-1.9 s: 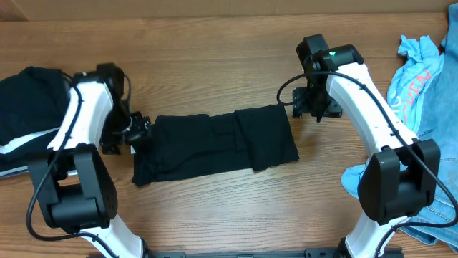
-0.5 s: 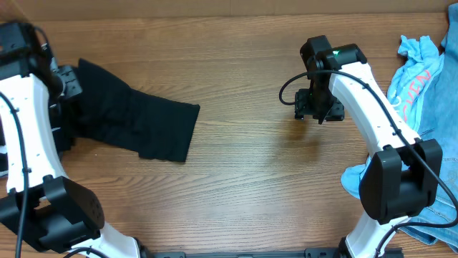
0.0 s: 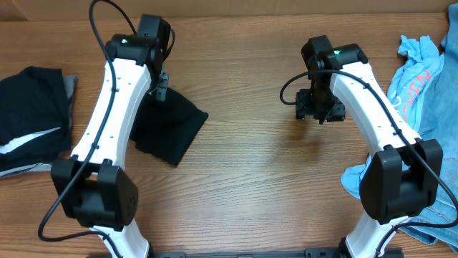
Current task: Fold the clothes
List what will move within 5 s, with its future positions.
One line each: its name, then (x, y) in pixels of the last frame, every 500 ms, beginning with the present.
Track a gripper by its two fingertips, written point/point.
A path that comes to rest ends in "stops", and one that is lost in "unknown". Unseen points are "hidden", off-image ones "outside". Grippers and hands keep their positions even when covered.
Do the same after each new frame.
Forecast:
black garment: (163, 124) (163, 124) (163, 124) (163, 124) (163, 124) (163, 124) (163, 124) (163, 124) (162, 132) (157, 155) (161, 152)
robot's left gripper: (139, 95)/(140, 96) (158, 101)/(159, 101) (157, 107)/(167, 109) (179, 103)/(189, 105) (178, 102)/(178, 102) (187, 102)/(193, 102) (120, 89)/(147, 87) (130, 101)/(156, 100) (146, 113)/(147, 113) (118, 150)/(144, 143) (94, 109)/(124, 97)
robot's right gripper: (303, 119)/(328, 120) (303, 120)/(328, 120) (303, 120)/(328, 121) (303, 119)/(329, 119) (303, 119)/(329, 120) (303, 120)/(330, 120) (262, 131)/(282, 129) (209, 161)/(227, 156) (209, 162)/(228, 156) (219, 164)/(237, 157) (165, 166)/(165, 166)

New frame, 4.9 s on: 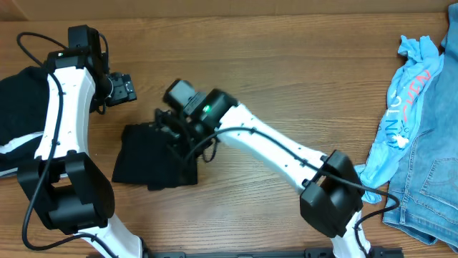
black garment: (157, 155) (178, 141) (192, 132) (201, 128) (185, 124) (102, 101) (61, 109) (29, 117) (29, 119) stops
robot's left gripper: (99, 109)/(129, 98) (59, 108)/(90, 89) (105, 98)/(139, 90) (160, 113)/(184, 110) (198, 118)/(199, 118) (91, 90)/(92, 90) (6, 101)/(8, 100) outside outside outside (8, 107)/(26, 85)
robot's right gripper: (174, 163)/(174, 163) (191, 175)/(192, 174) (234, 119)/(242, 115) (239, 121)/(247, 116) (241, 123)/(249, 118) (281, 66)/(294, 62) (285, 76)/(299, 72) (287, 81)/(301, 77) stops

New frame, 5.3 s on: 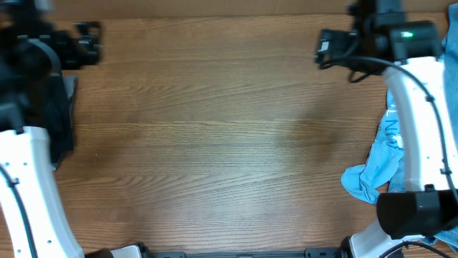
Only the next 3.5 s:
robot's left gripper: (56, 30)/(100, 28) (110, 78)/(158, 83) (112, 186)/(155, 184) (112, 187)/(155, 184) (112, 187)/(155, 184) (112, 187)/(155, 184) (122, 167)/(161, 165) (127, 152)/(164, 152)
robot's right gripper: (318, 53)/(356, 61) (357, 69)/(402, 79) (333, 164)/(373, 166) (337, 158)/(378, 158) (322, 146)/(359, 143) stops

